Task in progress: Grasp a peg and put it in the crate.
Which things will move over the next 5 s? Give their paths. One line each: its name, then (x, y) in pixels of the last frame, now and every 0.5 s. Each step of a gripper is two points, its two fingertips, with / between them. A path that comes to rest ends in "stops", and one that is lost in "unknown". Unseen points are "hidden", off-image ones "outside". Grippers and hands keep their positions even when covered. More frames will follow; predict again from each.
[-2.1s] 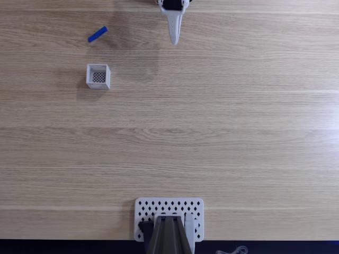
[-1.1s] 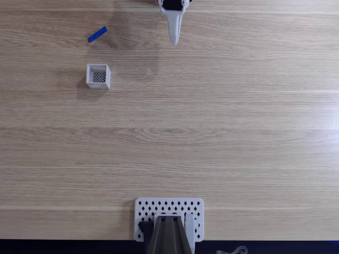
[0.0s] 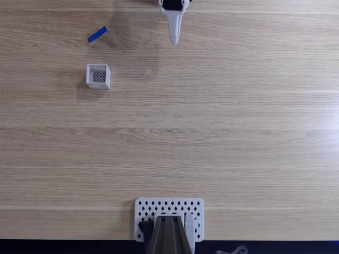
gripper: (177, 39)/(177, 39) (177, 39)/(177, 39) (177, 39)/(177, 39) (177, 39)/(177, 39) (177, 35)/(177, 35) (177, 33)/(177, 33) (176, 33)/(176, 33) (141, 37)/(141, 37) (95, 31)/(95, 31) (91, 33)/(95, 39) (91, 29)/(96, 38)

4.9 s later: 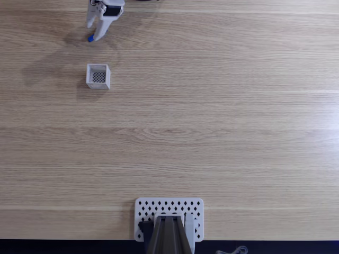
blue peg: (97, 34) (97, 34) (97, 34) (94, 34) (91, 34) (90, 38) (90, 48) (89, 61) (89, 74) (91, 74) (93, 74)
gripper: (90, 29)/(95, 38) (101, 25)/(106, 33) (100, 29)/(106, 37) (102, 30)/(108, 38) (101, 28)/(102, 29) (94, 35)/(95, 36) (98, 48)/(100, 48) (100, 64)/(101, 65) (98, 72)/(99, 72) (98, 73)/(106, 79) (97, 68)/(98, 68)

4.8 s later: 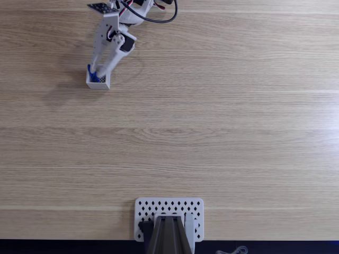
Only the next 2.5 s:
gripper: (97, 72)/(101, 75) (112, 56)/(112, 56) (166, 46)/(166, 46) (179, 40)/(179, 40) stops

